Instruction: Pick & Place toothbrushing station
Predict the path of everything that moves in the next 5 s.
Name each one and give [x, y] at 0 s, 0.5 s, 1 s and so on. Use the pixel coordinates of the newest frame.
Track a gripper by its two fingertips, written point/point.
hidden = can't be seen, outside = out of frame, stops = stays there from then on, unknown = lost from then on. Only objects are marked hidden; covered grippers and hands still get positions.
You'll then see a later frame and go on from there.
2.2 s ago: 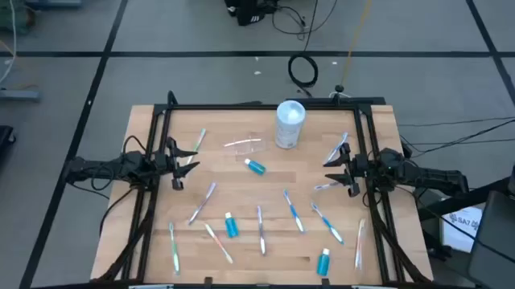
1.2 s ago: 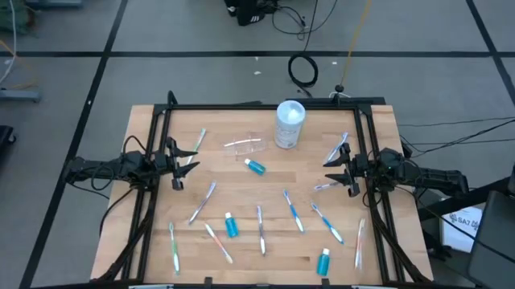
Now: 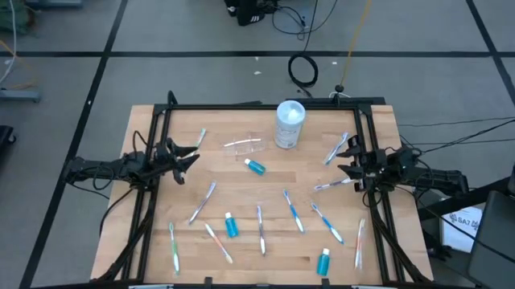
green and white toothbrush: [196, 147] [196, 147] [196, 147] [196, 147] [196, 147] [196, 147] [196, 148] [200, 144] [204, 139] [208, 134] [218, 126]
robot's left gripper: [198, 148]/[200, 155] [191, 128]/[195, 135] [202, 130]/[208, 136] [193, 128]/[200, 131] [199, 135]/[206, 138] [198, 134]/[204, 137] [198, 136]/[204, 139] [201, 137]/[203, 138] [201, 134]/[202, 134] [216, 124]/[216, 125] [229, 117]/[229, 117]
robot's right gripper: [334, 167]/[332, 158] [329, 141]/[331, 132] [301, 133]/[305, 126] stops

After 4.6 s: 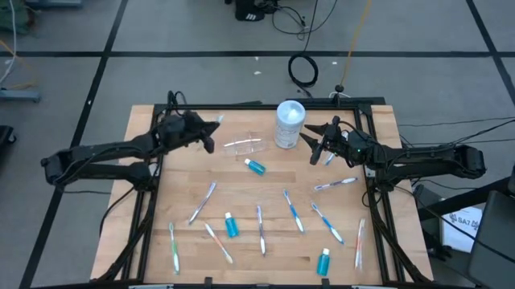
green and white toothbrush: [209, 133] [222, 126] [235, 131] [236, 136] [232, 136] [224, 136] [220, 138] stops
robot's left gripper: [220, 123]/[220, 123] [233, 117]/[233, 118] [243, 120]/[243, 120] [236, 122]/[237, 123] [228, 122]/[234, 124] [212, 123]/[219, 125] [203, 132]/[211, 134] [208, 132]/[216, 135] [240, 157]/[244, 163] [248, 184]/[250, 190] [231, 204]/[235, 207]
robot's right gripper: [300, 133]/[304, 126] [300, 132]/[304, 126] [300, 132]/[304, 126] [300, 132]/[304, 126] [300, 132]/[304, 126] [300, 133]/[304, 126] [300, 133]/[304, 126] [300, 132]/[304, 125] [297, 145]/[300, 139] [284, 174]/[284, 167] [283, 189]/[283, 182]

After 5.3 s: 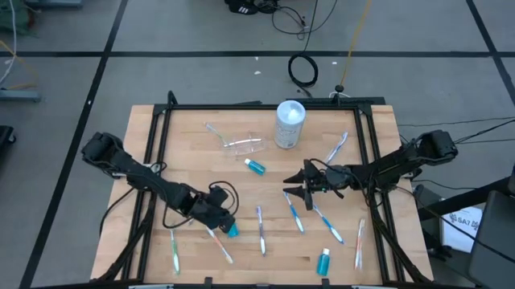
small blue mouthwash bottle: [231, 225] [231, 225] [233, 224] [234, 220] [234, 220] [234, 220] [233, 220] [231, 219] [228, 216] [231, 197] [237, 168]
robot's left gripper: [228, 213]/[233, 217] [226, 214]/[232, 216] [227, 215]/[233, 216] [232, 209]/[238, 210] [235, 209]/[240, 211] [235, 208]/[240, 212] [237, 211]/[242, 215] [234, 212]/[238, 219] [234, 213]/[236, 217] [238, 190]/[240, 194] [243, 136]/[248, 139]
robot's right gripper: [283, 189]/[283, 182] [282, 184]/[283, 177] [282, 174]/[283, 167] stops

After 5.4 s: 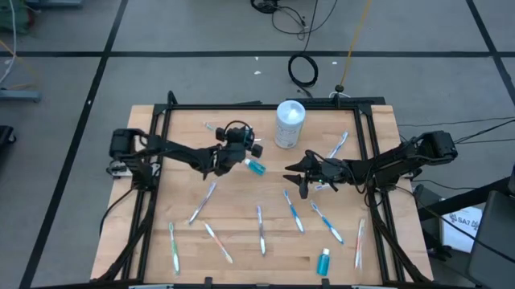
small blue mouthwash bottle: [241, 144] [241, 135] [242, 133] [242, 133] [244, 135] [246, 137] [247, 137] [248, 139] [249, 142] hidden hidden

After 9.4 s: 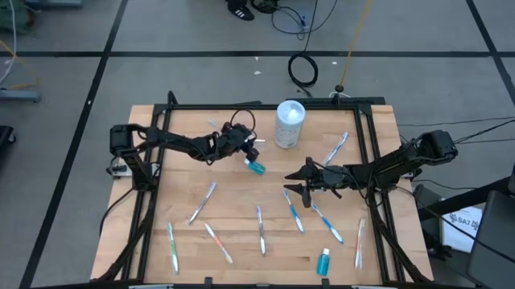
blue and white toothbrush: [336, 149] [336, 149] [336, 149] [336, 149] [336, 149] [336, 149] [336, 149] [335, 149] [336, 149] [335, 150] [324, 157]
robot's left gripper: [252, 134]/[256, 138] [253, 132]/[257, 137] [246, 131]/[250, 138] [227, 161]/[230, 169] [227, 168]/[230, 176] stops
robot's right gripper: [284, 185]/[285, 178] [284, 185]/[285, 178] [283, 185]/[284, 178] [283, 187]/[284, 180] [306, 154]/[312, 150] [328, 136]/[338, 136] [336, 142]/[346, 143] [340, 145]/[349, 146] [344, 147]/[345, 148] [335, 146]/[335, 146] [320, 153]/[321, 152]

